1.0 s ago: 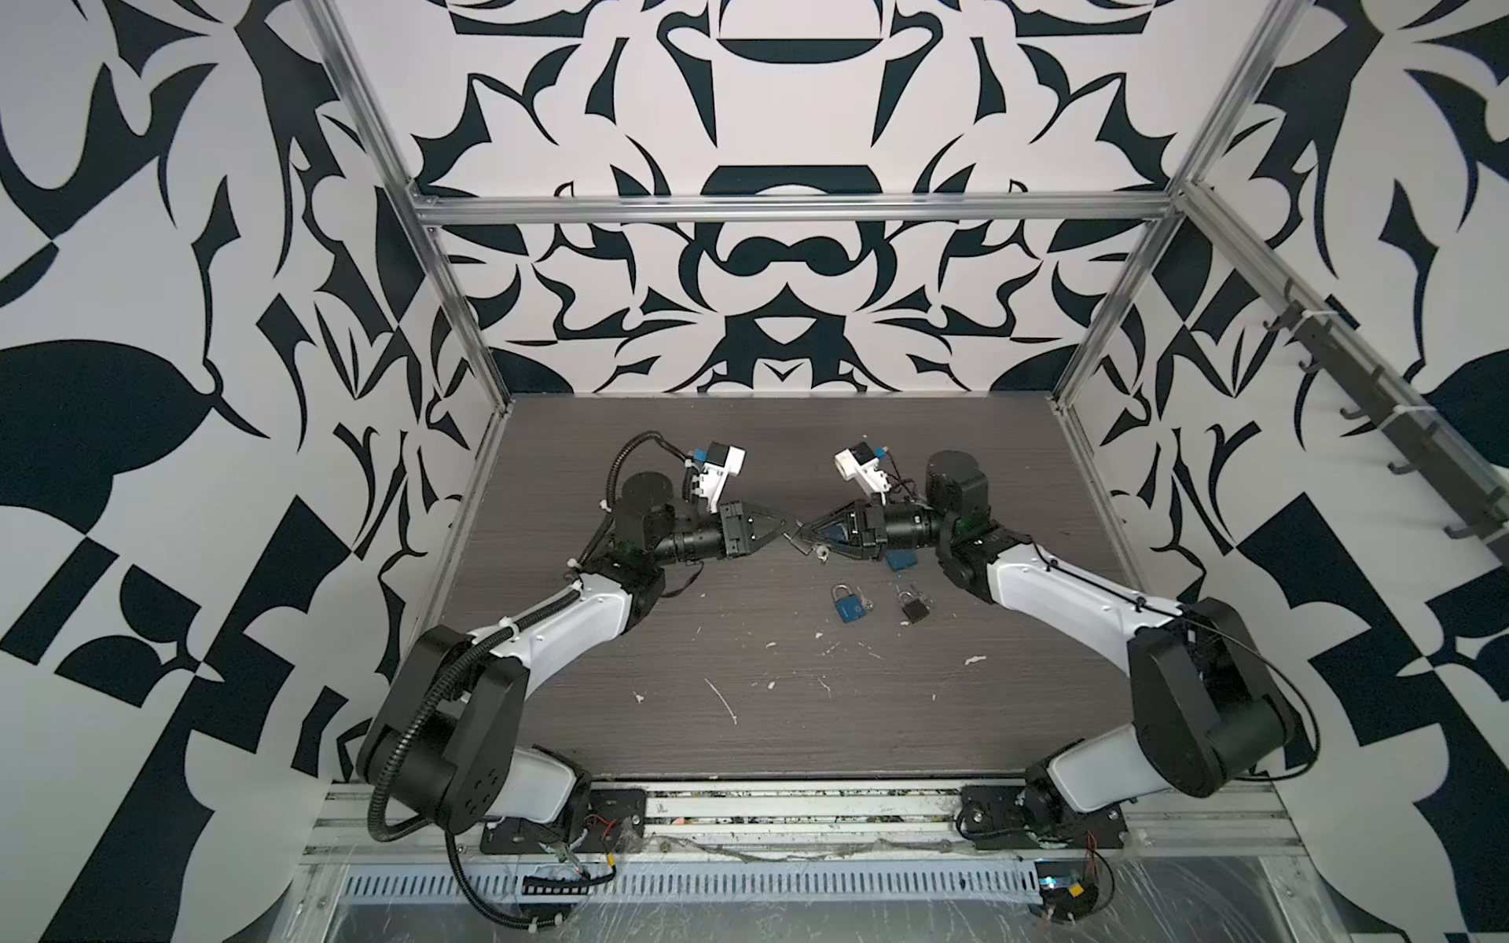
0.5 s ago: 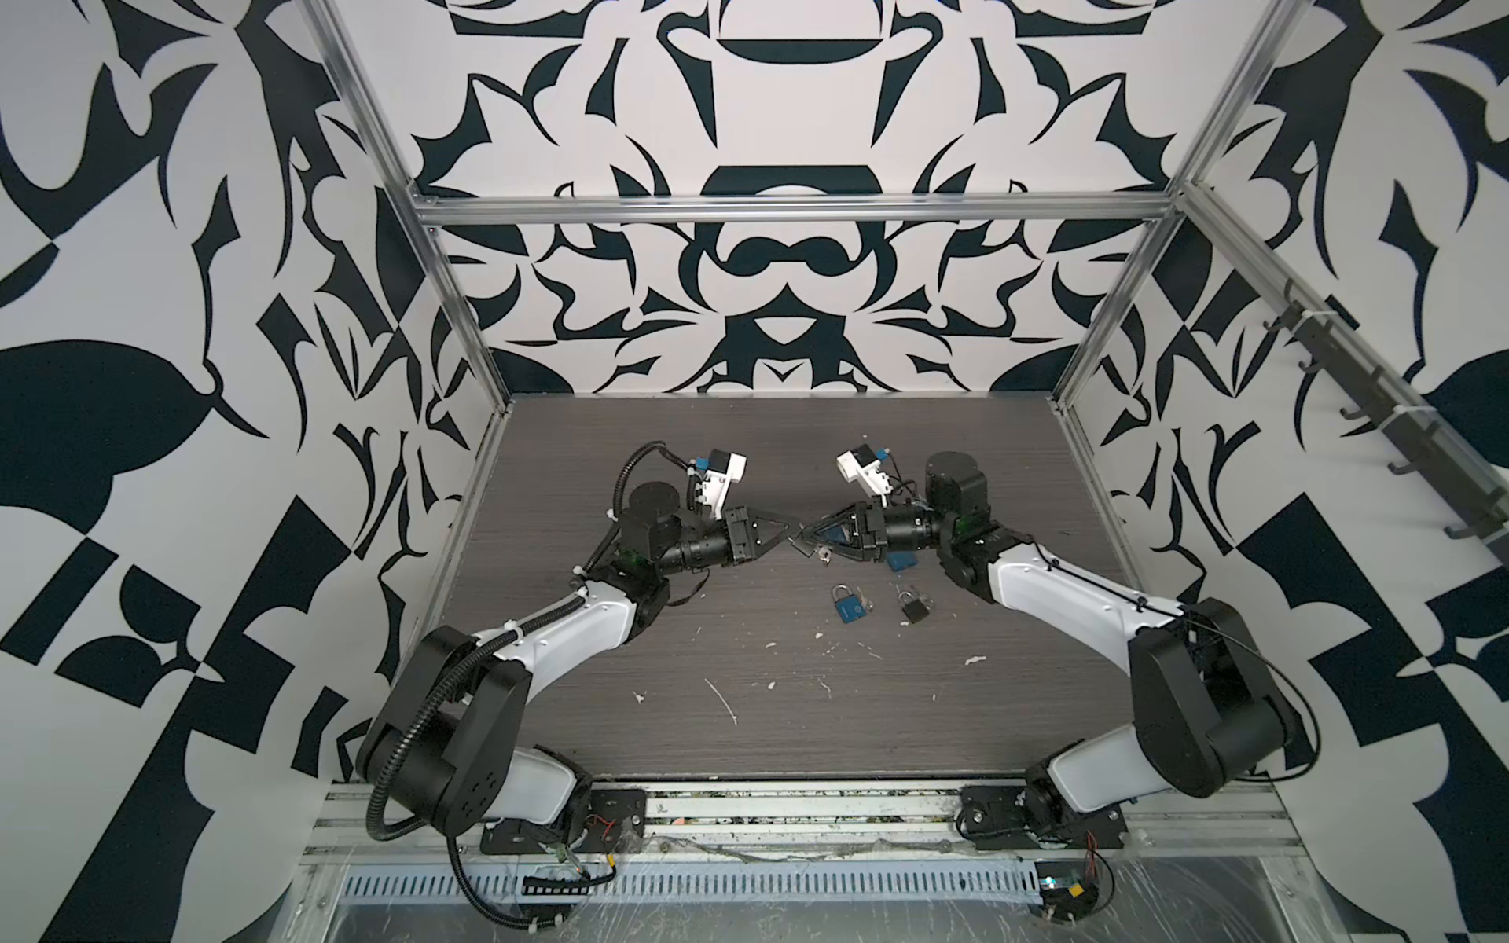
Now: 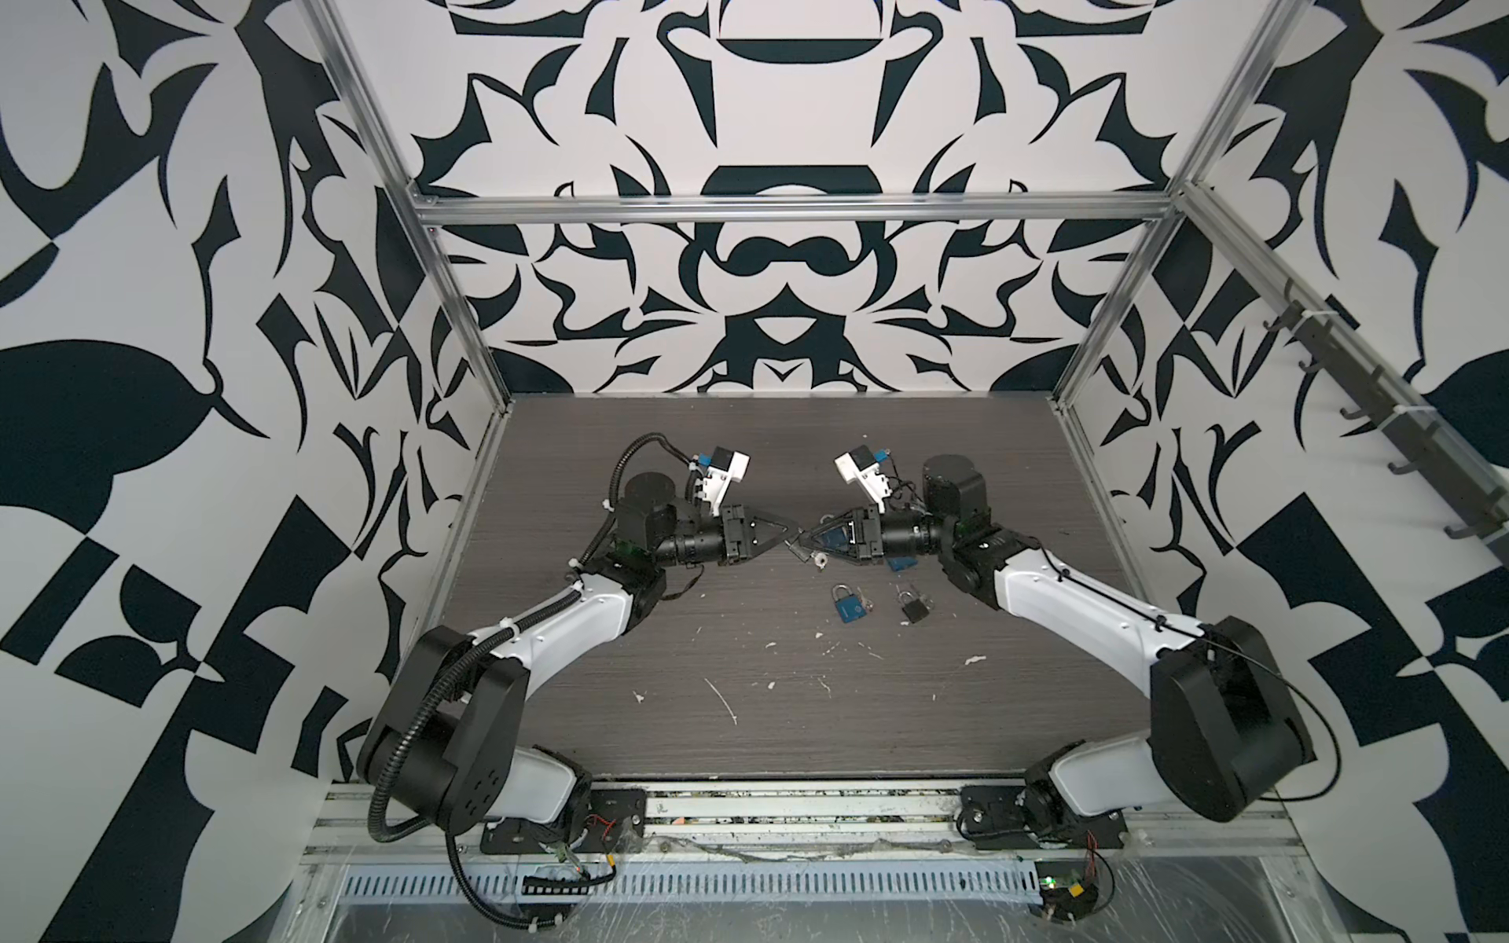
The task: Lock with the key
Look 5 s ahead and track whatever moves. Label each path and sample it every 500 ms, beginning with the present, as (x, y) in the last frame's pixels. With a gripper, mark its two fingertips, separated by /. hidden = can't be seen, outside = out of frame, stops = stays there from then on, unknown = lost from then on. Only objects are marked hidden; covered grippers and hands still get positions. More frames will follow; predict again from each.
black padlock: (797, 540) (792, 540) (778, 533) (777, 526) (773, 514) (773, 512) (747, 495) (740, 509) (757, 549) (778, 592) (775, 597)
small silver key: (816, 556) (811, 556) (795, 547) (792, 541) (790, 530) (788, 527) (786, 528) (802, 534) (815, 547) (825, 561) hidden
robot's left gripper: (799, 531)/(800, 530) (796, 531)/(796, 531) (777, 519)/(777, 519) (771, 519)/(771, 519) (771, 504)/(772, 504) (769, 500)/(770, 500) (747, 488)/(747, 487) (735, 498)/(736, 497) (766, 554)/(767, 554) (780, 580)/(780, 580) (771, 593)/(776, 592)
robot's right gripper: (799, 541)/(800, 542) (796, 540)/(797, 540) (792, 526)/(797, 529) (816, 500)/(821, 505) (796, 529)/(799, 531) (793, 534)/(793, 534) (792, 536)/(792, 536) (806, 544)/(806, 544) (828, 554)/(828, 554) (826, 562)/(826, 562) (818, 570)/(818, 570)

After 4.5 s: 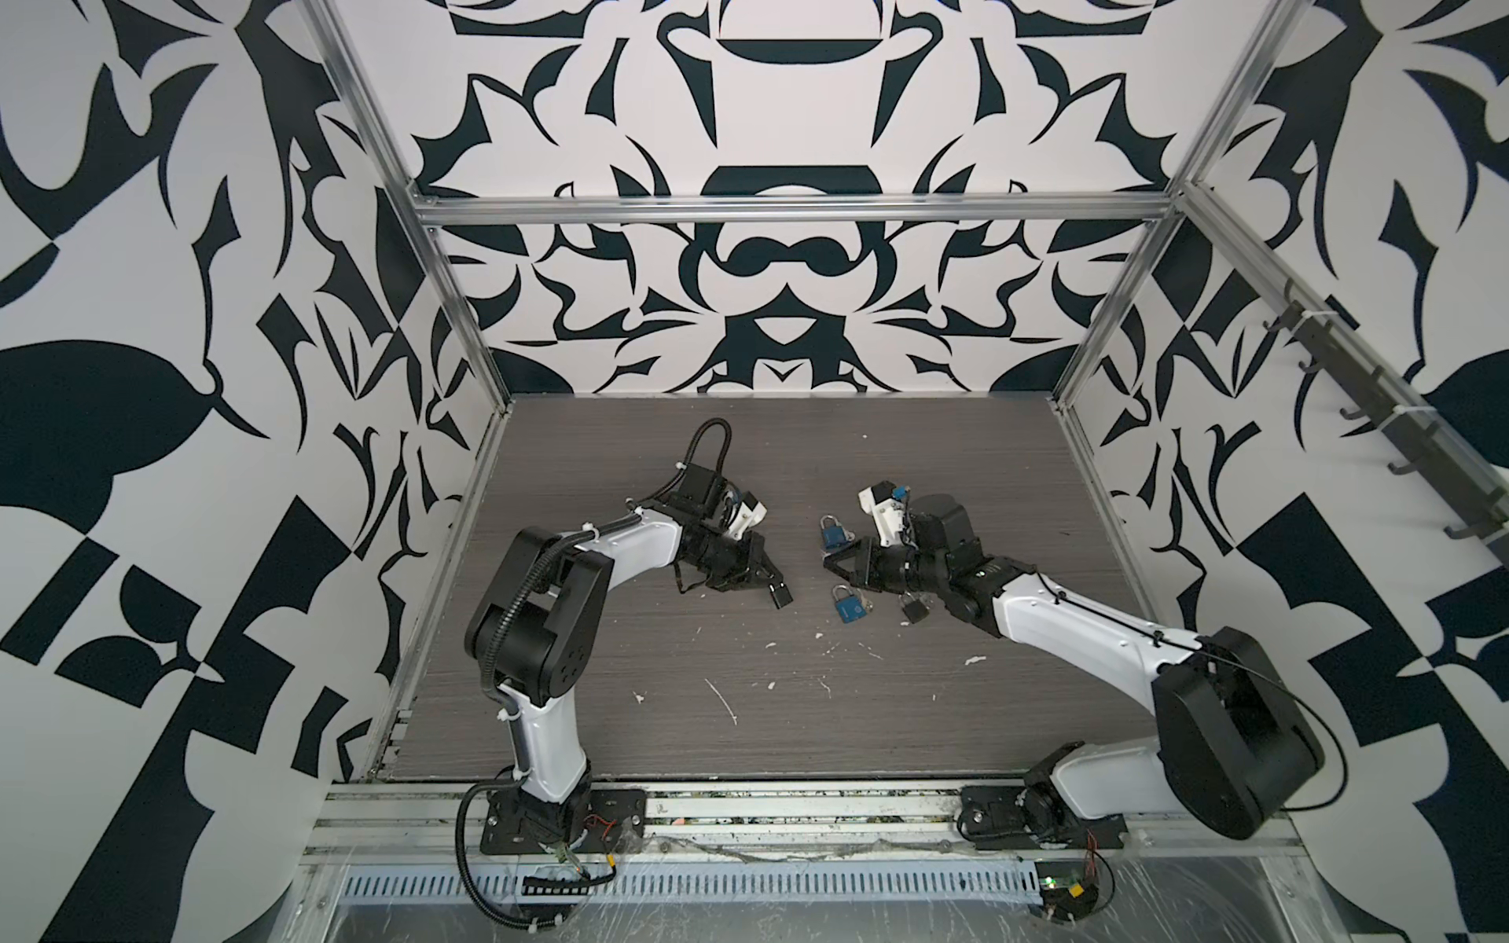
robot's left gripper: (780, 580)/(780, 580) (771, 593)/(776, 592) (748, 590)/(759, 588) (722, 565)/(735, 562) (723, 561)/(735, 557) (713, 551)/(727, 548) (671, 502)/(712, 498) (602, 479)/(663, 477) (595, 528)/(653, 534) (598, 533)/(655, 541) (583, 529)/(639, 533)
robot's right gripper: (826, 562)/(826, 562) (818, 570)/(818, 570) (802, 588)/(802, 588) (793, 600)/(793, 600) (784, 599)/(791, 600) (800, 577)/(811, 578) (853, 512)/(911, 509) (988, 519)/(1054, 535) (972, 542)/(1035, 548) (968, 539)/(1029, 545) (958, 540)/(1018, 542)

